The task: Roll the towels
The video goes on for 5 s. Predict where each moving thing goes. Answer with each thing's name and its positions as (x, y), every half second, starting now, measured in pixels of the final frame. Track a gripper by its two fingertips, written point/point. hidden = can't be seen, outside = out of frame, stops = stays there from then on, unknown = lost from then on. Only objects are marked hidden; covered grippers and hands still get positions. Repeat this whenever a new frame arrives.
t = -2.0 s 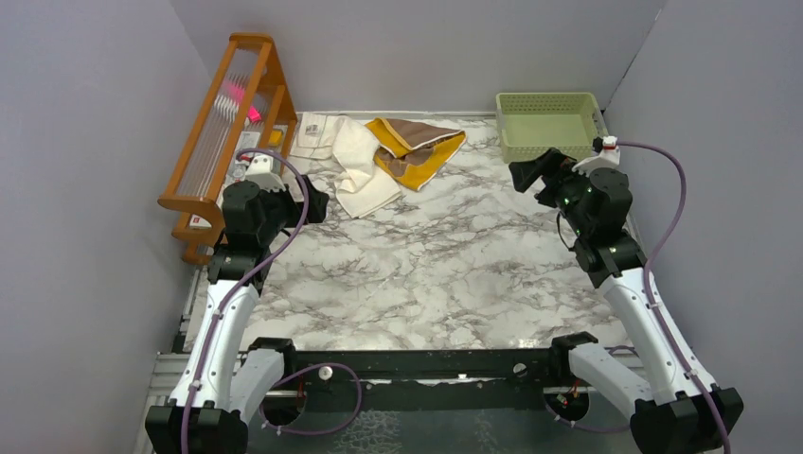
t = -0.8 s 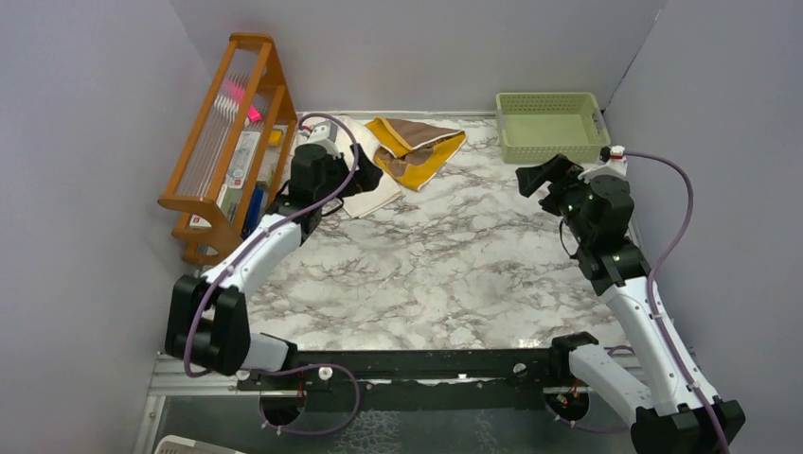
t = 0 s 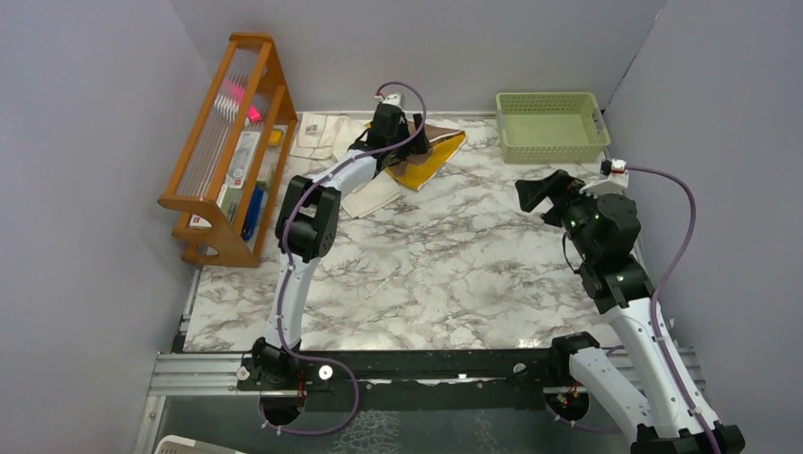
yellow and brown bear towel: (415, 149) (418, 151) (420, 152) (424, 157) (425, 159) (425, 159) (425, 159) (422, 158) (412, 157) (402, 156) (403, 159)
robot's left gripper: (398, 147)/(427, 143) (418, 147)/(418, 147) (416, 141)/(416, 141) (403, 131)/(418, 130) (399, 144)/(417, 142) (413, 162)/(428, 159) (410, 170)/(426, 167) (414, 166)/(418, 165) (411, 164)/(411, 164) (404, 108)/(404, 108) (400, 139)/(400, 139)
robot's right gripper: (519, 181)/(550, 192) (512, 182)/(544, 188) (493, 186)/(526, 180) (489, 191)/(521, 183) (486, 196)/(517, 185) (485, 197)/(516, 186) (484, 198)/(515, 187) (487, 199)/(519, 190) (492, 198)/(525, 190) (467, 211)/(480, 190) (470, 240)/(445, 197)

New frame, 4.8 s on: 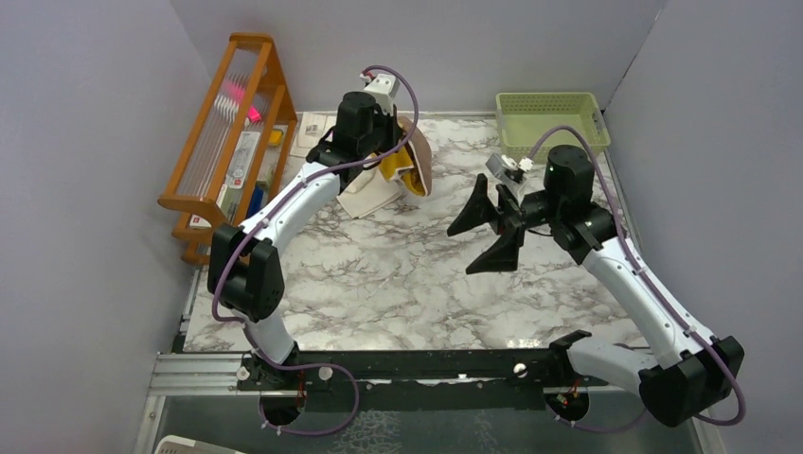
yellow and brown bear towel: (404, 155) (400, 165) (398, 172) (392, 169) (388, 165) (399, 213) (413, 252) (415, 258) (411, 255) (395, 244) (371, 234)
robot's left gripper: (401, 131)/(401, 131) (397, 141)/(397, 141) (398, 138)/(398, 138) (395, 135)/(395, 135) (384, 132)/(384, 132) (400, 170)/(401, 170) (350, 234)/(381, 243) (353, 286)/(380, 283) (377, 265)/(379, 264) (372, 189)/(372, 189) (347, 197)/(347, 197)
robot's right gripper: (467, 267)/(448, 232) (481, 201)/(464, 160) (476, 178)/(490, 145) (498, 219)/(534, 211) (510, 215)/(546, 213) (507, 205)/(542, 201) stops

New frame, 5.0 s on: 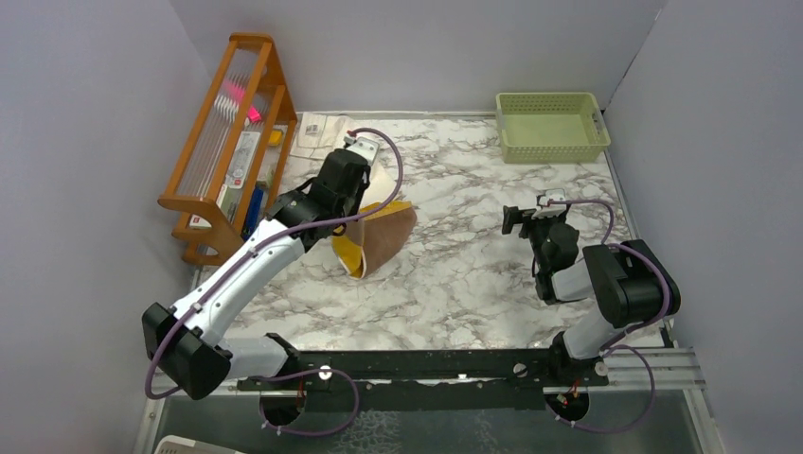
yellow and brown bear towel: (371, 235) (385, 234) (391, 235) (370, 245) (368, 247) (378, 244) (398, 238) (416, 247) (420, 252) stops
robot's left gripper: (347, 198)/(347, 198) (410, 151)/(410, 151) (312, 230)/(312, 230) (303, 227)/(303, 227) (307, 227)/(307, 227) (307, 227)/(307, 227) (319, 229)/(319, 229) (326, 243)/(327, 243) (333, 205)/(333, 205) (322, 247)/(342, 248) (314, 214)/(349, 217)
robot's right gripper: (506, 205)/(541, 201) (539, 111)/(578, 119) (455, 172)/(485, 176) (379, 237)/(413, 227) (373, 238)/(395, 230) (387, 232)/(388, 232) (453, 206)/(454, 205) (508, 250)/(510, 251) (501, 208)/(502, 208) (514, 226)/(534, 231) (489, 205)/(528, 212)

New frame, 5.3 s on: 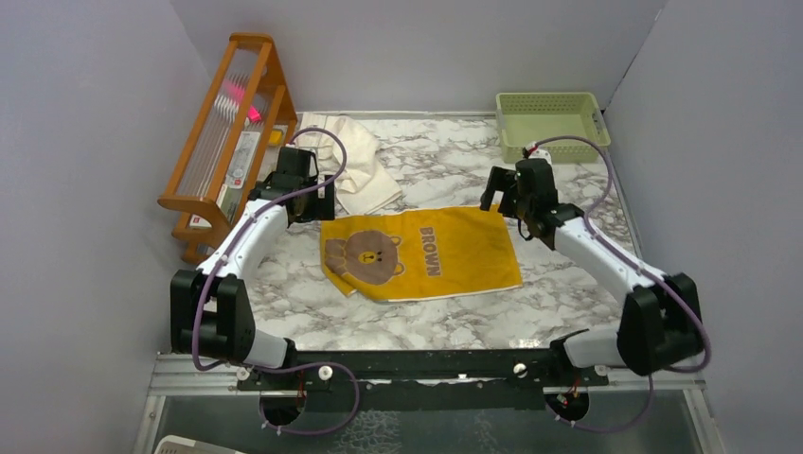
cream white towel: (351, 161) (351, 161) (352, 160) (354, 158) (361, 151) (371, 142) stops
robot's left gripper: (295, 214)/(330, 214) (294, 217)/(328, 218) (304, 209)/(332, 210) (350, 175)/(367, 175) (382, 144)/(398, 143) (359, 87)/(389, 86) (314, 199)/(344, 196) (317, 220)/(344, 215) (334, 203)/(342, 201) (346, 207)/(346, 207) (351, 199)/(351, 199)
robot's right gripper: (483, 198)/(517, 204) (483, 210)/(505, 214) (489, 200)/(505, 203) (487, 200)/(503, 203) (490, 193)/(506, 197) (490, 204)/(504, 206) (490, 207)/(504, 210) (508, 199)/(520, 202) (516, 190)/(520, 191) (499, 204)/(501, 204) (496, 208)/(497, 208)

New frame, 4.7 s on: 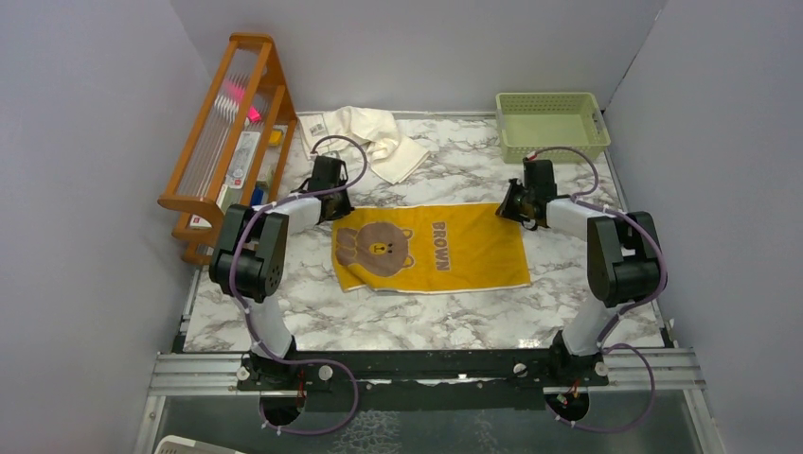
yellow and brown bear towel: (430, 248) (429, 242) (428, 236) stops
robot's left gripper: (348, 209)/(348, 209) (351, 192)/(351, 192) (376, 181)/(378, 181) (390, 167)/(392, 168) (346, 149)/(361, 153) (326, 161)/(346, 166) (331, 183)/(344, 186) (339, 190)/(342, 191) (346, 189)/(346, 189) (349, 180)/(349, 180) (340, 181)/(340, 181)
robot's right gripper: (497, 212)/(499, 212) (497, 201)/(498, 202) (498, 188)/(500, 189) (499, 182)/(504, 184) (496, 179)/(518, 185) (503, 182)/(528, 189) (503, 184)/(527, 191) (502, 186)/(527, 193) (502, 188)/(526, 195) (504, 193)/(523, 197) (507, 194)/(518, 196)

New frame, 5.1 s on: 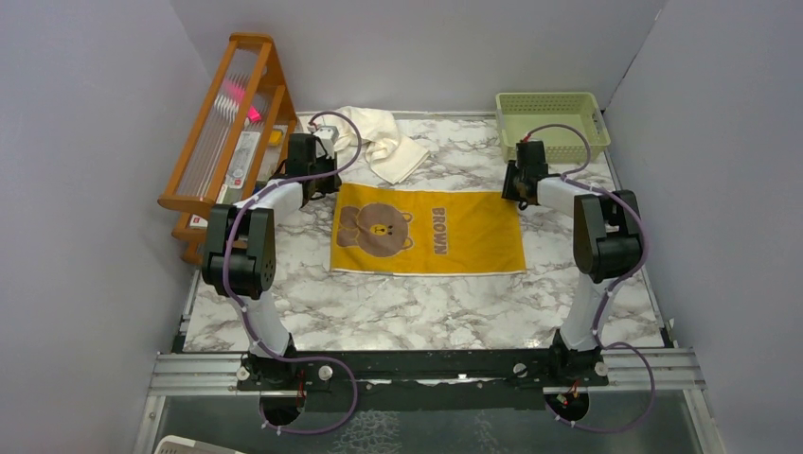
yellow and brown bear towel: (427, 232) (425, 225) (424, 215) (424, 214) (424, 222) (424, 228) (424, 231) stops
robot's left gripper: (340, 181)/(340, 181) (340, 173)/(340, 173) (338, 157)/(338, 157) (335, 171)/(335, 171) (333, 194)/(333, 194) (330, 204)/(330, 204) (329, 211)/(329, 211) (328, 211)/(328, 211) (328, 216)/(328, 216) (321, 217)/(341, 217) (336, 210)/(345, 210)
robot's right gripper: (507, 194)/(518, 195) (513, 192)/(514, 192) (514, 172)/(516, 172) (516, 186)/(518, 186) (519, 205)/(520, 205) (519, 215)/(521, 216) (519, 224)/(521, 224) (522, 225)/(523, 225) (521, 237)/(523, 238) (514, 235)/(531, 243) (513, 223)/(517, 225)

